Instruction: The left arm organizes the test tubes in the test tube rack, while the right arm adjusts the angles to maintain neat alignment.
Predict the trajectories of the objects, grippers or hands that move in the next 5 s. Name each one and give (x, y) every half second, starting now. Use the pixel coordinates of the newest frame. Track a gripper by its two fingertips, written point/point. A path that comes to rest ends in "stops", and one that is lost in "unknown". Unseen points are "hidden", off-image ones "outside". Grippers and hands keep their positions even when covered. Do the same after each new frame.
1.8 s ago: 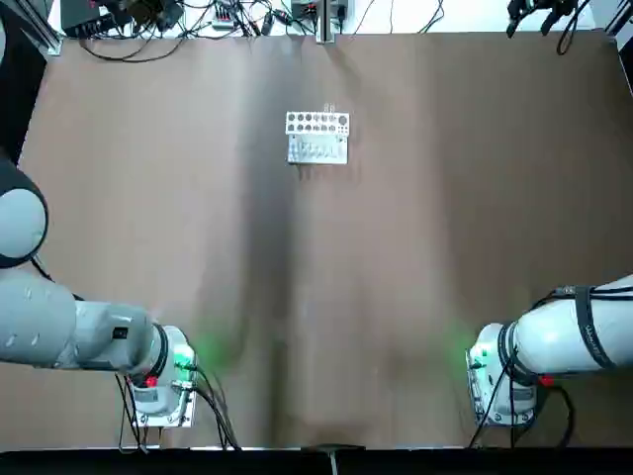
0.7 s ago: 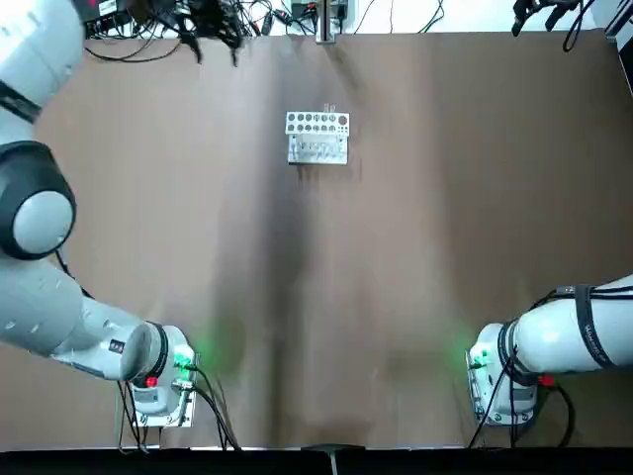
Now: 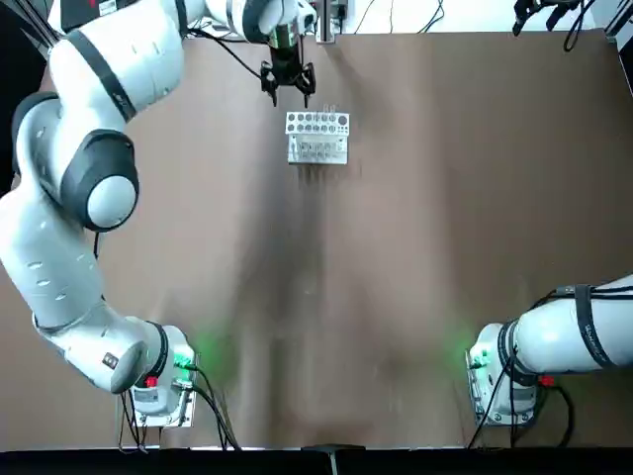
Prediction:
left gripper: (275, 106)/(307, 108) (292, 106)/(323, 105) (299, 112)/(327, 112) (305, 116)/(331, 116) (306, 120)/(329, 120) (306, 124)/(326, 124) (307, 127)/(323, 127) stops

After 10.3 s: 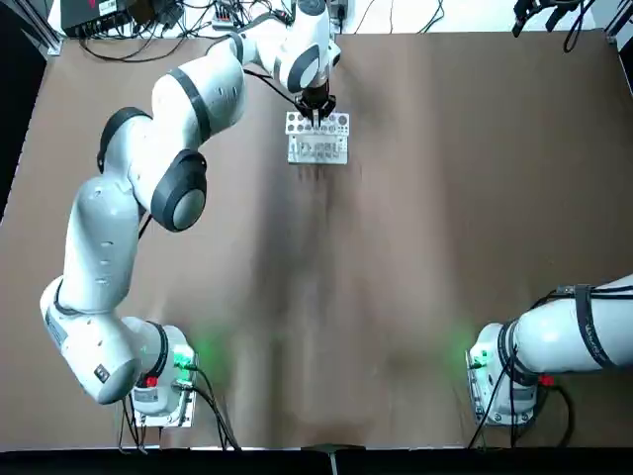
clear test tube: (315, 138) (315, 138) (316, 137) (316, 136) (316, 135) (316, 134) (316, 131) (316, 124) (315, 117) (314, 108) (312, 99)
left gripper: (313, 127)/(320, 127) (313, 126)/(320, 126) (313, 125)/(319, 125) (313, 124)/(320, 124) (313, 123)/(320, 123) (313, 122)/(320, 122) (313, 119)/(320, 119) (312, 112)/(320, 112) (310, 105)/(318, 105) (309, 95)/(316, 95) (307, 86)/(315, 85)

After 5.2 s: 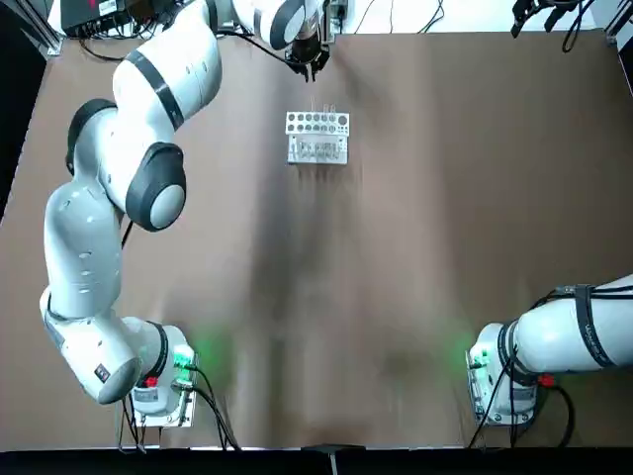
clear test tube: (312, 95) (313, 100) (315, 104) (315, 106) (316, 111) (316, 116) stops
left gripper: (307, 82)/(315, 81) (308, 88)/(316, 87) (310, 91)/(318, 91) (311, 94)/(318, 93) (312, 99)/(319, 98) (313, 104)/(320, 103) (308, 104)/(324, 103) (295, 84)/(323, 82) (247, 35)/(278, 36) (173, 27)/(206, 30) outside
right gripper: (514, 37)/(547, 32) (514, 37)/(547, 32) (514, 37)/(547, 32) (514, 37)/(547, 32) (514, 37)/(547, 32) (514, 37)/(547, 32) (514, 37)/(547, 32) (509, 40)/(541, 34) (473, 60)/(503, 49) (432, 78)/(459, 69) (381, 86)/(401, 82)

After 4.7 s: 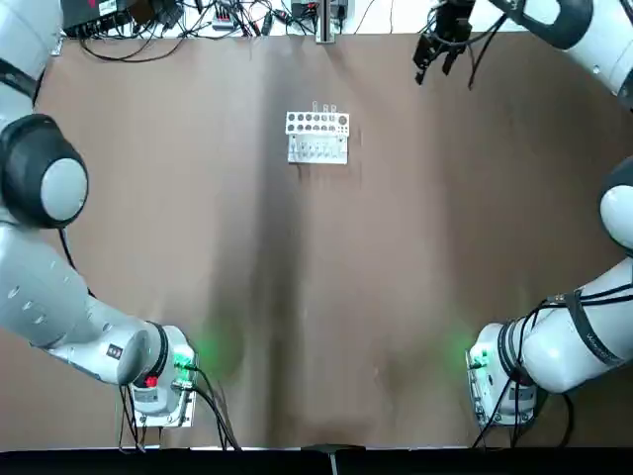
right gripper: (418, 84)/(445, 75) (363, 86)/(379, 85) (315, 92)/(328, 90) (300, 108)/(311, 105) (301, 109)/(312, 107) (309, 109)/(317, 107) (311, 109)/(319, 107) (312, 106)/(320, 104) (310, 100)/(318, 98) (336, 76)/(342, 74) (408, 44)/(412, 42)

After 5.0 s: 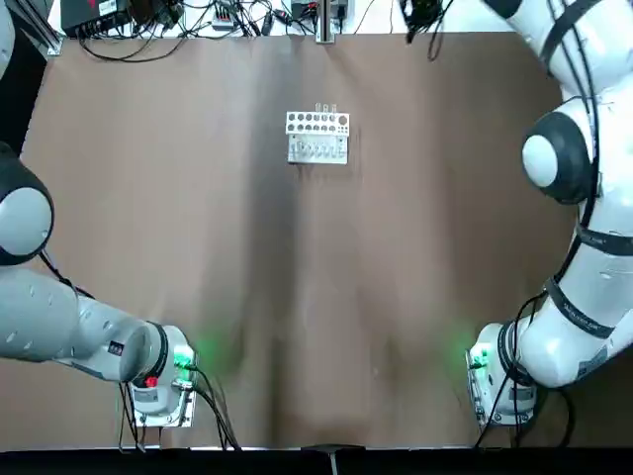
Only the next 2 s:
right gripper: (408, 44)/(412, 42) (482, 20)/(487, 20) (503, 22)/(518, 21) (512, 30)/(539, 27) (517, 36)/(551, 31)

